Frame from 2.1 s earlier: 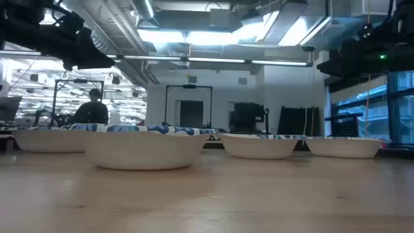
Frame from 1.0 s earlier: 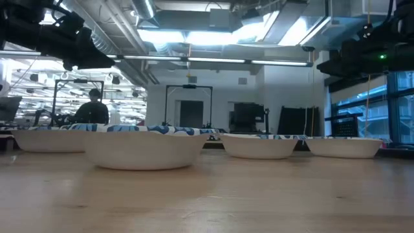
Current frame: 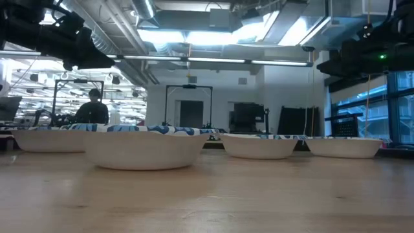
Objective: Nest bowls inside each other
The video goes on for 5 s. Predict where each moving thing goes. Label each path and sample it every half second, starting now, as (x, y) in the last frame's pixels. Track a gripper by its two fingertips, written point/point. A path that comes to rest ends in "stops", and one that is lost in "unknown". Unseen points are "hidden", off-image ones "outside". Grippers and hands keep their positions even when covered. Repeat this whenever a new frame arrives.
robot's right gripper: (316, 68)/(319, 71) (317, 68)/(320, 70) (314, 63)/(316, 67) (315, 67)/(315, 71) (321, 46)/(322, 51) (343, 77)/(344, 79) (349, 107)/(350, 108) (341, 113)/(343, 116) (348, 115)/(349, 117) (335, 106)/(336, 109) (326, 116)/(327, 121)

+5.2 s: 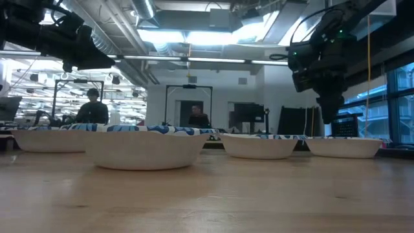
white paper bowl with blue pattern: (344, 147) (344, 147) (344, 147) (344, 147) (344, 147) (344, 147) (344, 147) (344, 147) (344, 147) (341, 146) (329, 136)
robot's right gripper: (325, 118)/(326, 123) (307, 116)/(308, 120) (315, 118)/(316, 122) (323, 123)/(323, 126) (325, 123)/(324, 126) (323, 120)/(326, 127) (335, 134)/(335, 136) (345, 141)/(345, 143) (341, 141)/(341, 142) (338, 141)/(338, 141) (321, 129)/(321, 130)

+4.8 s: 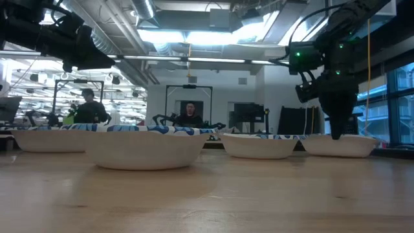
white paper bowl with blue pattern: (339, 146) (313, 122) (288, 109) (268, 118) (256, 127) hidden hidden hidden hidden hidden hidden
robot's left gripper: (112, 67)/(114, 64) (112, 67)/(114, 64) (112, 67)/(114, 64) (112, 67)/(114, 64) (112, 67)/(114, 64) (112, 67)/(114, 65) (109, 76)/(111, 74) stops
robot's right gripper: (335, 139)/(335, 139) (309, 112)/(309, 113) (282, 93)/(282, 93) (259, 114)/(259, 114) (251, 117)/(251, 117) (253, 115)/(252, 117) (270, 126)/(269, 127) (278, 125)/(278, 126) (276, 125)/(277, 127) (282, 131)/(284, 132) (281, 138)/(284, 139)

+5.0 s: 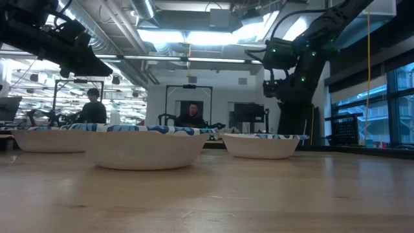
white paper bowl with blue pattern: (262, 146) (262, 146) (265, 146) (268, 146) (265, 146) (261, 144) (260, 134) (254, 116) (254, 117) (249, 133) (249, 136)
robot's right gripper: (281, 138)/(284, 139) (281, 138)/(283, 139) (282, 138)/(283, 139) (283, 139)/(285, 139) (284, 139)/(284, 139) (284, 139)/(284, 139) (271, 115)/(271, 115) (271, 103)/(271, 103) (272, 107)/(272, 107) (267, 124)/(267, 124) (262, 117)/(264, 117)

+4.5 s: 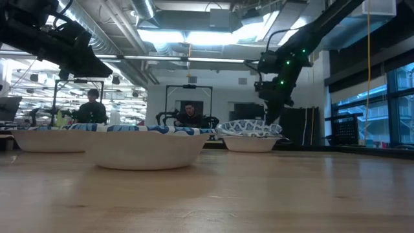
robot's left gripper: (109, 76)/(112, 74) (109, 76)/(112, 74) (109, 76)/(112, 73) (110, 76)/(113, 73) (111, 74)/(113, 70) (112, 72)/(114, 70) (118, 83)/(119, 80) (138, 68)/(138, 65) (153, 75)/(151, 74) (161, 99)/(159, 99) (157, 119)/(154, 120)
robot's right gripper: (267, 124)/(267, 124) (262, 117)/(264, 117) (246, 112)/(247, 113) (244, 71)/(244, 75) (273, 61)/(273, 67) (274, 59)/(275, 65) (274, 65)/(278, 70) (280, 66)/(282, 70) (298, 58)/(299, 64) stops

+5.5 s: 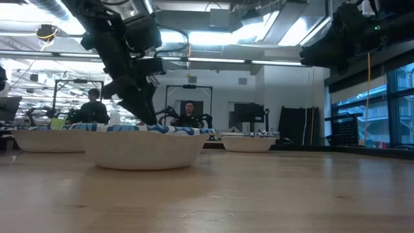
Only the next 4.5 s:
white paper bowl with blue pattern: hidden hidden hidden hidden hidden hidden hidden (222, 105) (235, 113) (240, 118)
robot's left gripper: (154, 124)/(150, 126) (153, 133)/(150, 136) (153, 133)/(150, 136) (153, 133)/(150, 136) (153, 139)/(150, 142) (154, 139)/(154, 139) (183, 105)/(183, 105) (214, 94)/(214, 94) (244, 93)/(244, 93) (238, 111)/(238, 111)

